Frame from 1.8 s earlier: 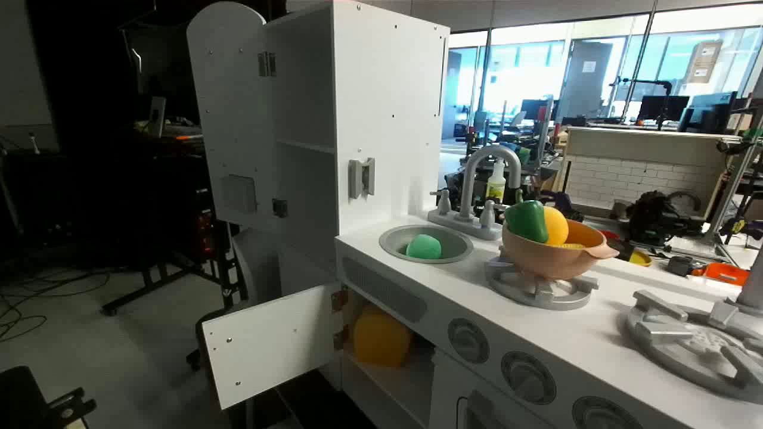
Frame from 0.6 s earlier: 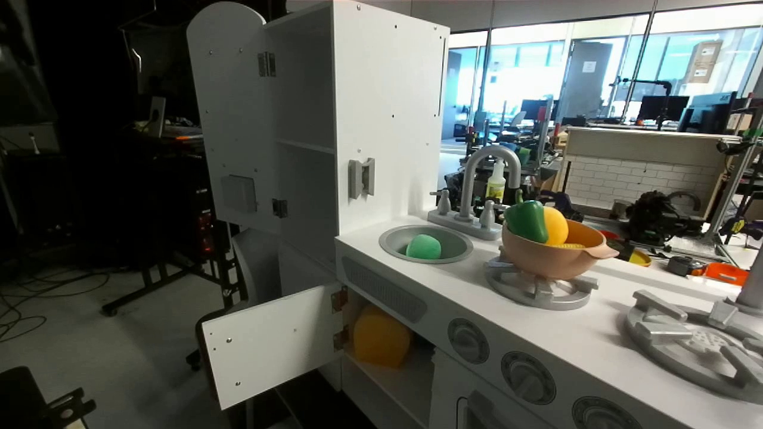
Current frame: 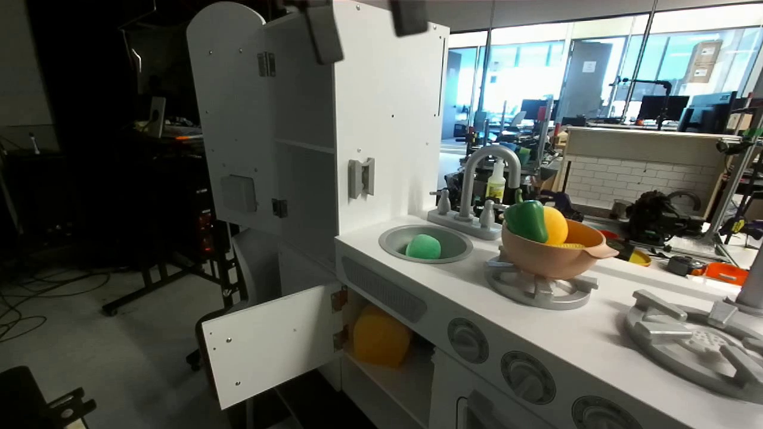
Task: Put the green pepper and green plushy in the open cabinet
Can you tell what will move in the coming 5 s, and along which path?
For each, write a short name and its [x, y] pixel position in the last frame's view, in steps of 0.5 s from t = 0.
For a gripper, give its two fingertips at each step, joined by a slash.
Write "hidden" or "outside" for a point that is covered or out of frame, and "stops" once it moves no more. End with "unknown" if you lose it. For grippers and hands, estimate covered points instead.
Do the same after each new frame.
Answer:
green bell pepper: [526, 223] [526, 223] [526, 223] [526, 223] [526, 223] [526, 223] [528, 223] [533, 223] [548, 195] [569, 136] [519, 167]
gripper: [411, 35]/[336, 62] [557, 115]/[466, 124] [596, 185]/[511, 186] [603, 186]/[518, 190] [587, 202]/[503, 204] [570, 208]/[492, 209] [572, 216]/[496, 216] [559, 215]/[518, 215] [561, 210]/[519, 210] [605, 117]/[548, 124] [569, 143]/[497, 145]

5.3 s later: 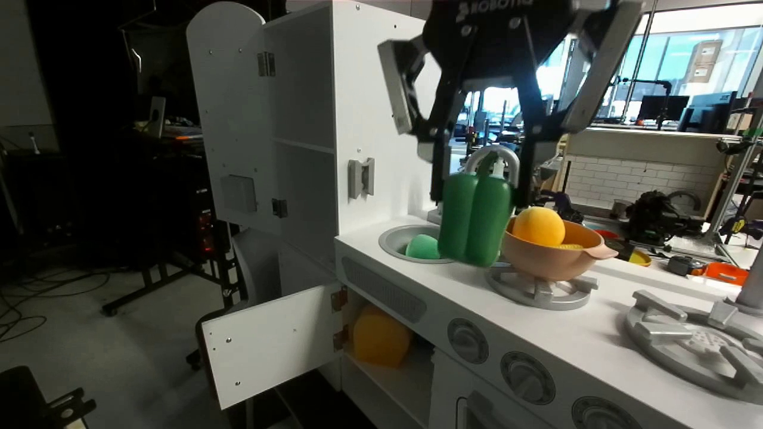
green bell pepper: [475, 217] [347, 393] hidden hidden hidden hidden hidden hidden hidden hidden hidden
gripper: [517, 206]/[444, 201] [380, 384]/[329, 368] outside/[320, 420] outside/[365, 421] outside/[363, 422] [401, 420]/[374, 413] [407, 367]/[383, 362] [411, 370]/[388, 366] [417, 367]/[395, 363] [427, 362]/[404, 358] [434, 374]/[393, 367]

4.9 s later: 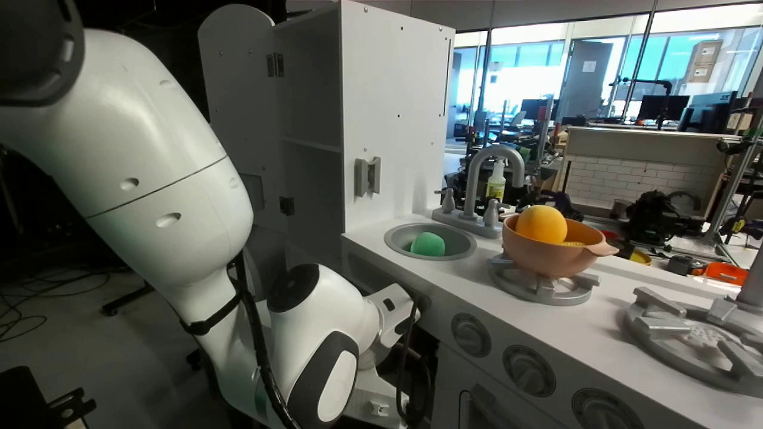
green plush ball: [428, 247] [428, 247] [428, 247] [428, 247] [428, 247] [428, 247] [428, 247] [428, 247] [428, 247] [435, 245] [443, 243]
gripper: [435, 373]/[396, 367] [432, 375]/[391, 368] [422, 370]/[380, 362] [410, 372]/[362, 367] [415, 302]/[359, 300] [433, 173]/[376, 175] [452, 208]/[402, 206] [450, 242]/[406, 238] [454, 253]/[411, 248] [451, 253]/[420, 250] [443, 255]/[431, 253]

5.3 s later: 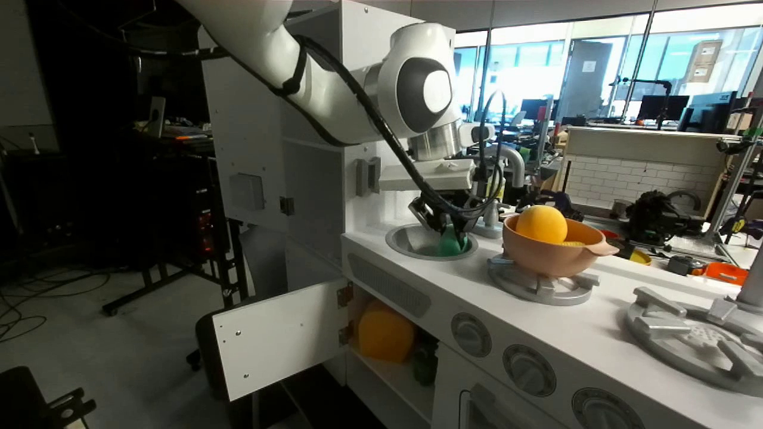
green plush ball: [449, 242] [464, 223] [452, 244] [400, 326] [368, 375] [354, 410] [369, 413] [384, 416] hidden hidden hidden
gripper: [460, 247]/[449, 247] [487, 220]/[473, 220] [467, 217]/[451, 217] [425, 294]/[402, 292] outside [343, 414]/[324, 412] [372, 410]/[357, 408] [393, 391]/[381, 388] [413, 405]/[401, 402] [412, 410]/[401, 408] [414, 377]/[403, 374]

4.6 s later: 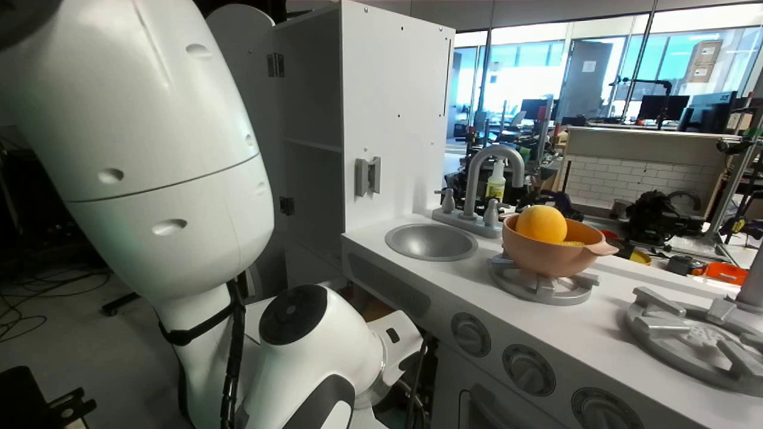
gripper: [412, 408]/[401, 405] [412, 370]/[401, 367] [399, 371]/[389, 369] [405, 362]/[395, 361] [414, 354]/[404, 352] [425, 349]/[405, 347] [434, 361]/[394, 356] [435, 368]/[394, 361] [433, 364]/[393, 356] [428, 349]/[389, 339] [422, 332]/[383, 323]

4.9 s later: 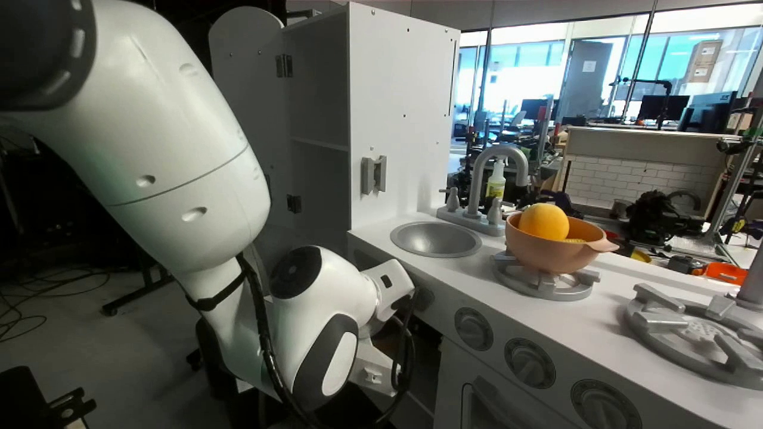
white rectangular cabinet door: [288, 332] [288, 332] [288, 332] [288, 332] [288, 332] [288, 332] [288, 332] [288, 332] [290, 334] [298, 343] [306, 352]
gripper: [423, 335]/[384, 326] [404, 335]/[364, 324] [377, 335]/[334, 323] [296, 304]/[253, 290] [219, 249]/[177, 239] [228, 228]/[186, 222] [253, 251]/[213, 251] [279, 269]/[240, 272] [276, 279]/[237, 281] [288, 288]/[250, 291] [306, 295]/[269, 298]

